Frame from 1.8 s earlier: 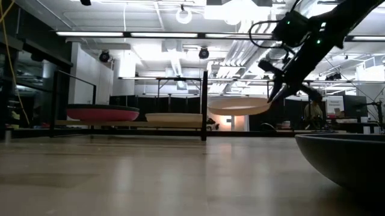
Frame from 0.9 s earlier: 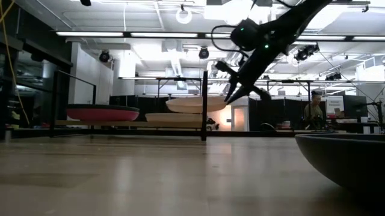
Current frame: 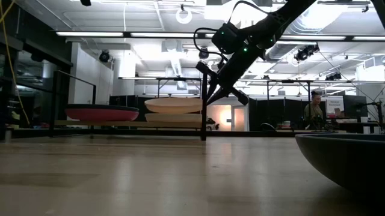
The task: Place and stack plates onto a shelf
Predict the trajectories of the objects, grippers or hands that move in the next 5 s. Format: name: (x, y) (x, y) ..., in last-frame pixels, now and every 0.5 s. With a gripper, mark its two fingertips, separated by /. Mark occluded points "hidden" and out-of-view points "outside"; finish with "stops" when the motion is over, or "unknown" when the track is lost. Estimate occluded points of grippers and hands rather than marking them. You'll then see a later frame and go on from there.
beige plate: (175, 106) (173, 115) stops
robot's left gripper: outside outside outside outside outside outside outside outside outside (133, 2)/outside (134, 2)/outside
robot's right gripper: (204, 104)/(204, 104) (201, 102)/(207, 107) (238, 106)/(245, 108) (268, 84)/(274, 88) (239, 12)/(240, 24) (236, 1)/(237, 13) (236, 1)/(237, 13) (243, 15)/(244, 29) (319, 12)/(315, 33) outside outside

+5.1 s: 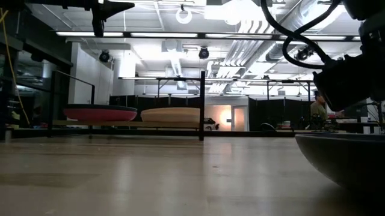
dark gray plate: (352, 161) (259, 33) (186, 32) (124, 38) (104, 72) (100, 96) (101, 106) stops
robot's left gripper: (134, 2)/outside outside outside outside outside outside outside outside outside outside outside
robot's right gripper: outside (289, 86)/(289, 86) (201, 55)/(201, 55) (158, 48)/(158, 48) (136, 83)/(136, 83) (131, 98)/(132, 98) (125, 92)/(134, 100) (139, 82)/(150, 89) (170, 25)/(178, 33) (212, 13)/(217, 19) (275, 27)/(280, 40)

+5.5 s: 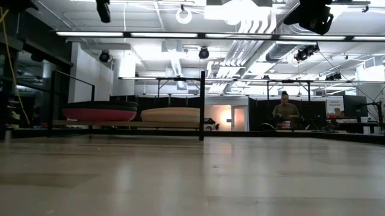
pale gray-green plate: hidden hidden hidden hidden hidden hidden hidden hidden hidden (223, 58) (233, 87)
robot's left gripper: outside outside outside outside outside outside (149, 1)/outside (148, 3)/outside outside outside outside
robot's right gripper: (290, 0)/(288, 22) (290, 0)/(287, 22) (288, 1)/(286, 22) (288, 1)/(286, 22) outside/(289, 21) outside outside outside outside (246, 57)/(246, 57) (288, 102)/(288, 102)

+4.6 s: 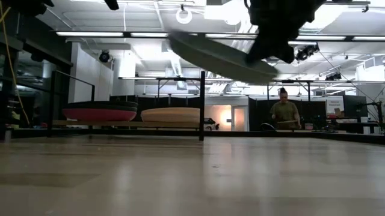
pale gray-green plate: (223, 58) (236, 95) (217, 99) (187, 98) (173, 104) (170, 109) stops
robot's left gripper: outside outside outside outside outside outside outside outside outside outside (95, 3)/(95, 3)
robot's right gripper: (246, 62)/(246, 62) (281, 105)/(281, 105) (244, 99)/(244, 99) (212, 101)/(212, 101) (199, 100)/(200, 101) (195, 99)/(204, 106) (234, 88)/(242, 94) (248, 29)/(252, 45) (242, 1)/(243, 20) (242, 0)/(242, 12) outside/(245, 0)

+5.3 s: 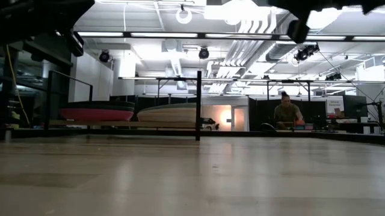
robot's left gripper: (93, 2)/(93, 2) (94, 2)/(94, 2) (94, 3)/(94, 3) (94, 5)/(94, 5) (94, 5)/(94, 5) (88, 2)/(88, 2) (96, 46)/(96, 46) stops
robot's right gripper: (265, 0)/(265, 0) (290, 12)/(290, 12) (306, 29)/(306, 29) (305, 52)/(305, 52) stops

